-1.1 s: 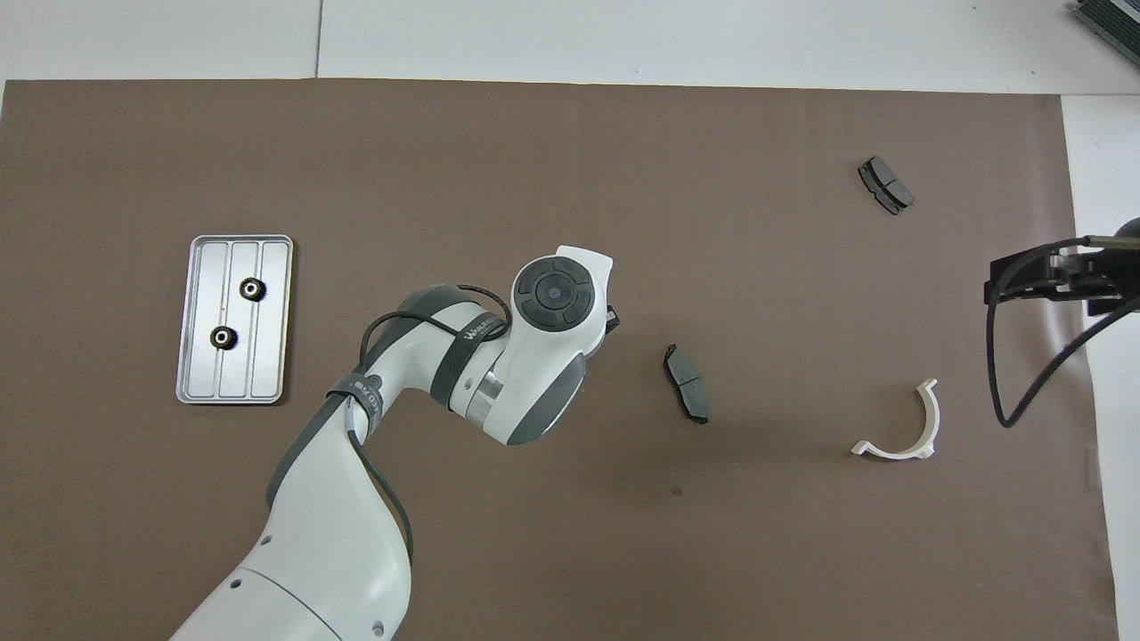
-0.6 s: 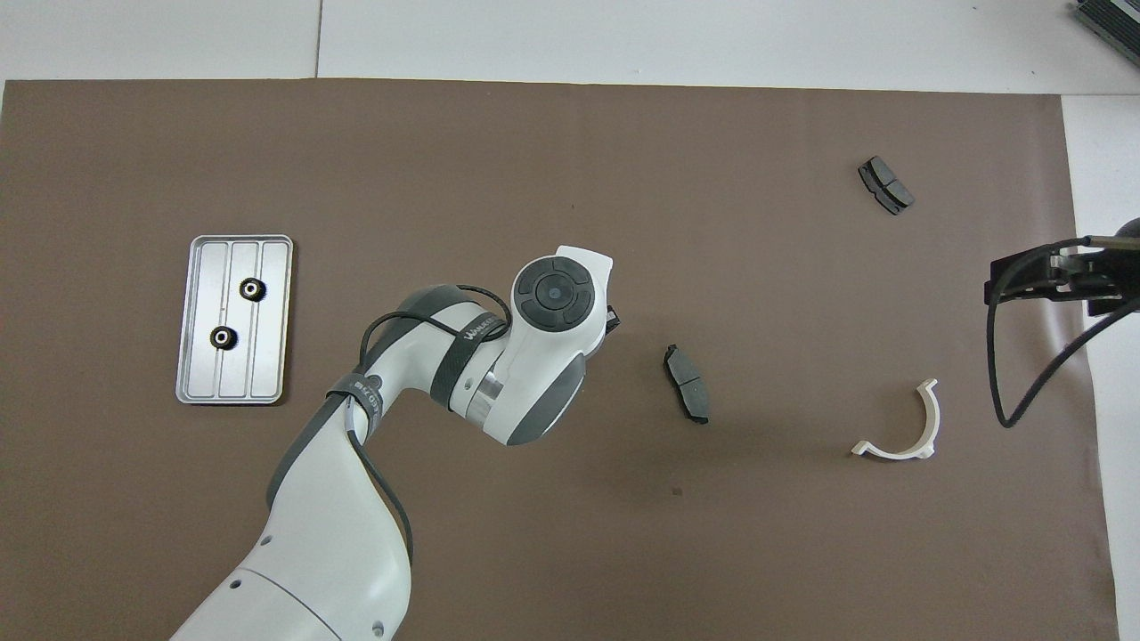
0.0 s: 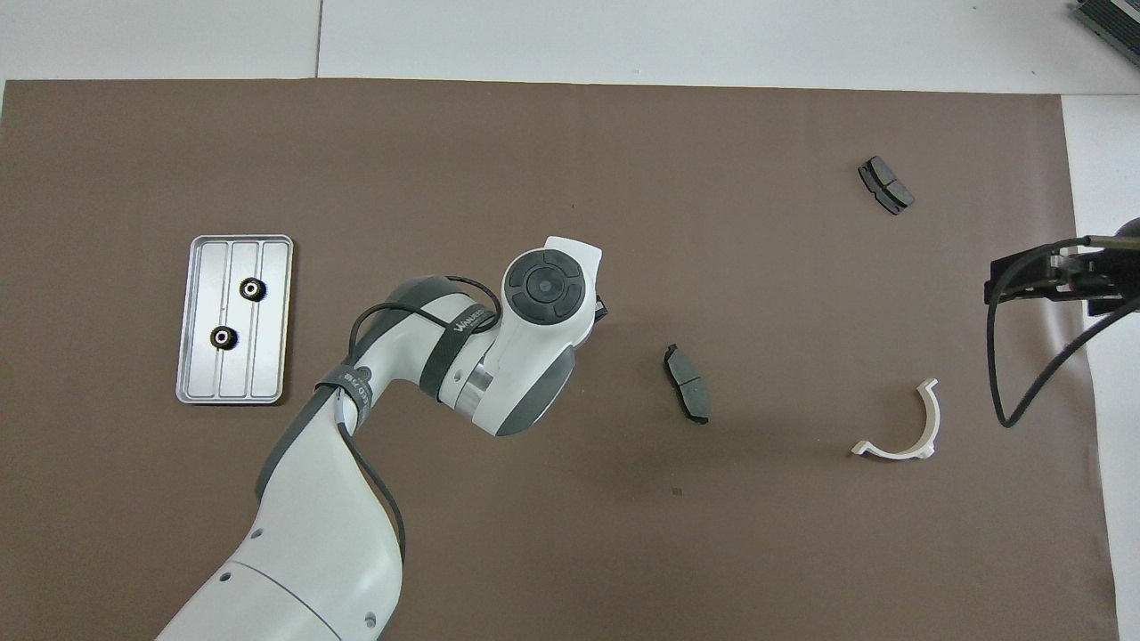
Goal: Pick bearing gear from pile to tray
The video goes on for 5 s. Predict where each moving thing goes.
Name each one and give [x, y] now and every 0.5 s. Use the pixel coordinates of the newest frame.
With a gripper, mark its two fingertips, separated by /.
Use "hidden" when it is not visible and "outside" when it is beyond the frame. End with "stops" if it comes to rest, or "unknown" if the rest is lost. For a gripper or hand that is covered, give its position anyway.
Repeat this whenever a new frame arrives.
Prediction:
small black bearing gear: hidden hidden hidden [368, 231] [283, 237] [223, 242] [216, 264] stops
robot's left gripper: [566, 329]/[554, 336] [491, 273]/[478, 280] [410, 256]/[395, 259] [348, 248]/[333, 250] [268, 250]/[254, 249] [211, 264]/[195, 263] [210, 275]/[195, 274] [214, 266]/[186, 263] [188, 248]/[157, 245] [99, 246]/[47, 239] [81, 264]/outside

